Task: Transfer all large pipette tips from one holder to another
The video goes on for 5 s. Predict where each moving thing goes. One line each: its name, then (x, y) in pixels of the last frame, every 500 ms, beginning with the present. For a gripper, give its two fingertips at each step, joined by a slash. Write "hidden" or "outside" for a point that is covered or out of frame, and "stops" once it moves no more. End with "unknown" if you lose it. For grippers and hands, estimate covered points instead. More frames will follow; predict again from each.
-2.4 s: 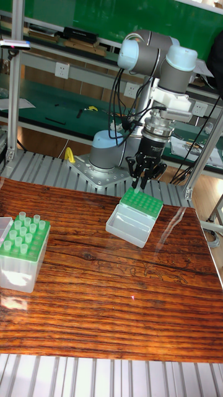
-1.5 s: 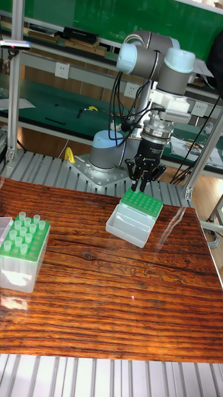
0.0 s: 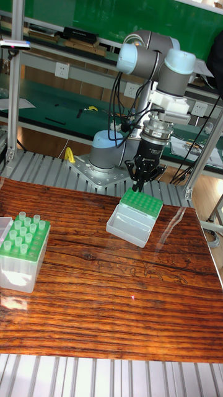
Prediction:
large clear pipette tip: (133, 204) (134, 203) (134, 201) (136, 197) (138, 192) (140, 187) (141, 182) (143, 178) (144, 173) (142, 168) (137, 163)
black two-finger gripper: (134, 190)/(140, 192) (135, 189)/(141, 190) (136, 187)/(142, 188) (138, 183)/(143, 184) (140, 177)/(146, 178) (142, 171)/(148, 172) (144, 167)/(150, 168) (146, 161)/(152, 162) (147, 156)/(153, 157) (145, 151)/(151, 152) (141, 145)/(146, 147)

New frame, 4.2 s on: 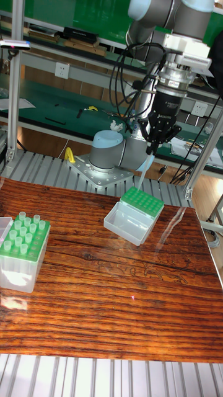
large clear pipette tip: (145, 171) (140, 166) (135, 161) (129, 162) (122, 162) (108, 166) (90, 175) (87, 184) (82, 195) (71, 213) (63, 215)
black two-finger gripper: (148, 154)/(154, 155) (143, 149)/(149, 150) (139, 143)/(145, 144) (133, 143)/(139, 144) (125, 143)/(131, 144) (111, 146)/(118, 147) (93, 154)/(100, 155) (88, 162)/(96, 163) (82, 174)/(89, 174) (70, 193)/(78, 193) (63, 194)/(71, 195)

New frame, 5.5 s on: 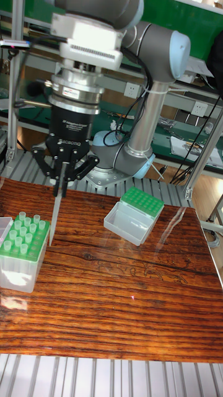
large clear pipette tip: (56, 217) (51, 216) (45, 214) (43, 213) (42, 212) (42, 212) (41, 212) (41, 213) (40, 220) (38, 234) (36, 248)
black two-finger gripper: (55, 196)/(64, 197) (50, 194)/(58, 195) (44, 193)/(53, 194) (42, 192)/(51, 192) (41, 190)/(49, 191) (40, 190)/(48, 191) (39, 190)/(48, 191) (39, 192)/(47, 193) (40, 193)/(48, 194) (42, 193)/(52, 193) (44, 193)/(55, 193)

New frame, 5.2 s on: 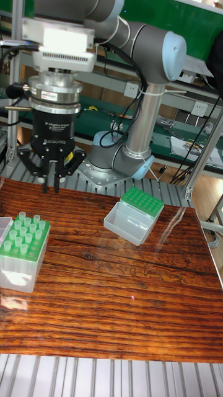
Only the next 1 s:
black two-finger gripper: (45, 193)/(56, 193) (60, 200)/(68, 200) (75, 207)/(79, 207)

